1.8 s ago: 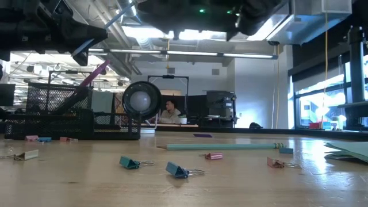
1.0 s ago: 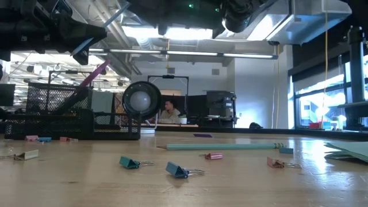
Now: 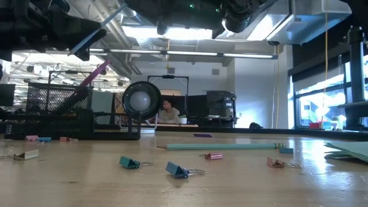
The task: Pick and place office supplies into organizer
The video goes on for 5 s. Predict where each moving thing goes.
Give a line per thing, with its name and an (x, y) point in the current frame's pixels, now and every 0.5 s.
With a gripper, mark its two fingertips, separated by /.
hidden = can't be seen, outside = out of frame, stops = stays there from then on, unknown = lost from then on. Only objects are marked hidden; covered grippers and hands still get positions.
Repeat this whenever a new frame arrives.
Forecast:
light blue pen: (98, 30) (91, 38) (85, 46) (74, 64) (72, 82) (71, 89) stops
robot's left gripper: (106, 33)/(101, 27) (109, 18)/(101, 8) (110, 15)/(104, 5) (111, 15)/(104, 6) (111, 16)/(104, 6) (111, 16)/(104, 6) (110, 15)/(104, 6) (110, 19)/(103, 10) (110, 26)/(103, 17) (110, 31)/(103, 23) (110, 38)/(102, 29)
robot's right gripper: outside outside (122, 8)/(122, 9) (93, 30)/(94, 31) (88, 48)/(88, 49) (87, 49)/(89, 52) (117, 44)/(117, 47) (216, 68)/(213, 73) (252, 94)/(247, 96) (273, 104)/(267, 106) (283, 126)/(275, 126)

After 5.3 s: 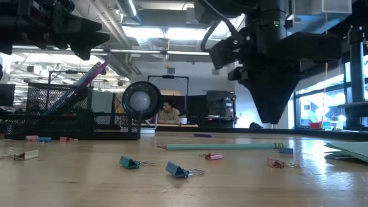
mint green pencil: (222, 147) (222, 147) (222, 147) (222, 146) (221, 146) (213, 118) (202, 82) (188, 52) (175, 39) (170, 32) (167, 27)
robot's left gripper: (110, 38)/(102, 29) (110, 38)/(102, 29) (110, 38)/(102, 29) (110, 38)/(102, 29) (110, 38)/(102, 29) (110, 33)/(103, 25) (119, 19)/(110, 8) (150, 19)/outside (169, 44)/(171, 25) (173, 38)/(174, 22) (173, 31)/(172, 20)
robot's right gripper: (275, 127)/(267, 126) (278, 146)/(270, 143) (288, 162)/(278, 158) (287, 164)/(282, 163) (286, 160)/(283, 159) (273, 111)/(271, 110) (250, 71)/(249, 71) (228, 56)/(227, 55) (216, 40)/(215, 39) (208, 39)/(207, 37) (207, 39)/(206, 38)

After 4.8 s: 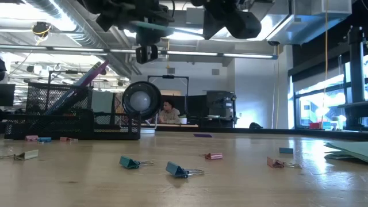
mint green pencil: (167, 29) (167, 26) (169, 26) (171, 28) (167, 31) (155, 18) (147, 14) (147, 13) (147, 13) (148, 15) (150, 16)
robot's left gripper: (173, 33)/(173, 22) (173, 30)/(172, 22) (170, 32)/(170, 30) (171, 31)/(171, 29) (174, 39)/(173, 38) (162, 19)/(162, 18) (157, 10)/(157, 8) (157, 10)/(157, 9) (157, 10)/(157, 9) (159, 11)/(159, 10) (159, 14)/(155, 7)
robot's right gripper: (207, 39)/(206, 38) (207, 39)/(206, 38) (207, 39)/(205, 36) (207, 38)/(201, 24) outside outside outside outside outside outside outside

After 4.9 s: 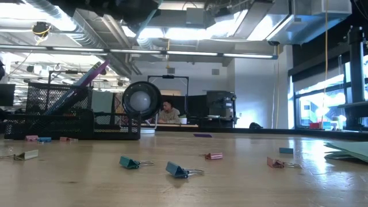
mint green pencil: (150, 17) (146, 10) (97, 8) (84, 31) (75, 55) (74, 82) (74, 87) stops
robot's left gripper: (160, 12)/(158, 7) outside outside (103, 1)/outside (102, 7)/outside (102, 7)/outside (101, 9)/outside (101, 10)/outside (99, 13)/(93, 3) (95, 20)/(88, 11) (94, 22)/(87, 12)
robot's right gripper: outside outside outside (113, 5)/(113, 6) (106, 29)/(106, 30) (103, 56)/(103, 56) (101, 54)/(102, 55) (111, 45)/(112, 48) (181, 25)/(180, 33) (196, 55)/(197, 60) (199, 110)/(201, 109)

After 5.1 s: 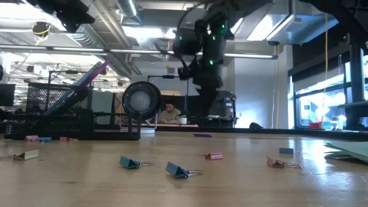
purple eraser: (202, 136) (202, 136) (202, 136) (202, 136) (202, 136) (202, 136) (202, 136) (200, 134) (194, 123) (161, 92) (110, 66)
robot's right gripper: (203, 117)/(204, 115) (197, 115)/(202, 114) (199, 117)/(205, 116) (198, 117)/(205, 116) (199, 124)/(206, 123) (200, 139)/(206, 137) (202, 139)/(205, 138) (204, 139)/(205, 138) (194, 123)/(195, 123) (165, 91)/(166, 91) (102, 40)/(103, 42)

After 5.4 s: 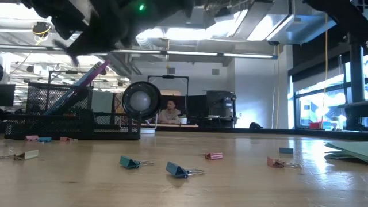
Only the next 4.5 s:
purple eraser: (66, 52) (62, 91) (62, 93) (62, 93) (62, 96) (60, 102) (58, 106) (57, 109) (57, 117) (57, 122)
robot's right gripper: (69, 47)/(71, 48) (64, 86)/(67, 86) (66, 89)/(69, 89) (66, 89)/(69, 89) (66, 88)/(69, 87) (63, 90)/(66, 90) (62, 106)/(65, 105) (61, 105)/(65, 104) (59, 106)/(67, 104) (61, 92)/(69, 91)

